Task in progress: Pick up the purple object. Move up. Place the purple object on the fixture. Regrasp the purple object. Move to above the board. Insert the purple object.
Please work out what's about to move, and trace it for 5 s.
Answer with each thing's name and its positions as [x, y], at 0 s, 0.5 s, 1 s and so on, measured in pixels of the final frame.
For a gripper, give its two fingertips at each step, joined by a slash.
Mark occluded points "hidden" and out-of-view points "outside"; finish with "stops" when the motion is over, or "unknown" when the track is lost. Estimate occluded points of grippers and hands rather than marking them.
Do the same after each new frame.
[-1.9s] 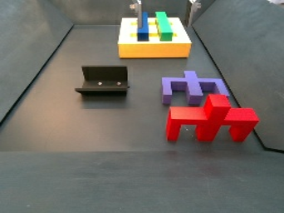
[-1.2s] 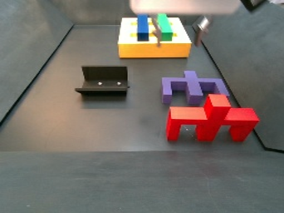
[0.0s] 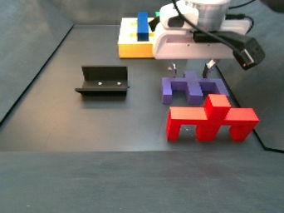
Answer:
purple three-legged block: [193, 87] [193, 86] [193, 85] [194, 84] [195, 82] [196, 69] [181, 66] [163, 59] [144, 51] [128, 46] [112, 55]
gripper: [173, 77]/[202, 77] [181, 82]/[194, 81] [179, 80]/[192, 79] [180, 79]/[193, 79] [180, 80]/[193, 80] [183, 65]/[197, 65] [168, 62]/[182, 62] [149, 49]/[164, 50] [134, 38]/[149, 39] [120, 36]/[135, 36] [106, 39]/[120, 40]

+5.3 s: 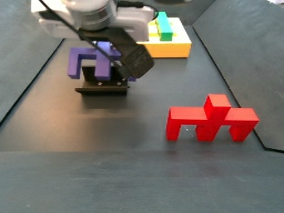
purple three-legged block: [102, 60] [103, 65] [104, 70] stops
gripper: [97, 46]/[112, 47] [98, 54]/[112, 55] [92, 57]/[118, 59] [87, 42]/[120, 45] [86, 37]/[119, 40] [80, 35]/[114, 37] [77, 36]/[113, 36] [80, 35]/[117, 34] [81, 34]/[119, 33] [88, 43]/[124, 42] [93, 48]/[127, 47]

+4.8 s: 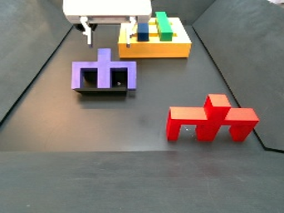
purple three-legged block: [104, 71] [104, 71] [104, 71] [104, 71] [104, 71] [104, 71] [104, 70] [103, 69] [102, 68] [99, 60] [94, 40]
gripper: [91, 45]/[126, 44] [95, 49]/[128, 48] [93, 53]/[126, 51] [87, 58]/[118, 57] [87, 60]/[118, 58] [86, 59]/[118, 58] [87, 60]/[119, 59] [96, 60]/[110, 60] [97, 59]/[111, 58] [95, 57]/[109, 57] [91, 50]/[106, 50]

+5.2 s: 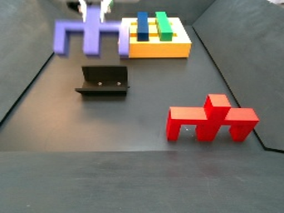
purple three-legged block: [91, 32] hidden hidden hidden hidden hidden [150, 0] [151, 1] [152, 1] stops
gripper: [85, 24]/[102, 24] outside outside outside outside outside outside outside outside outside outside

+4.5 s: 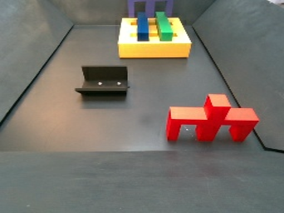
purple three-legged block: [150, 3] [152, 3] [154, 3] [152, 4] [152, 1] [152, 2] [153, 5] [153, 7] [153, 10] stops
gripper: outside outside outside outside outside outside outside outside outside [147, 0]/[158, 0] [146, 4]/[156, 4]

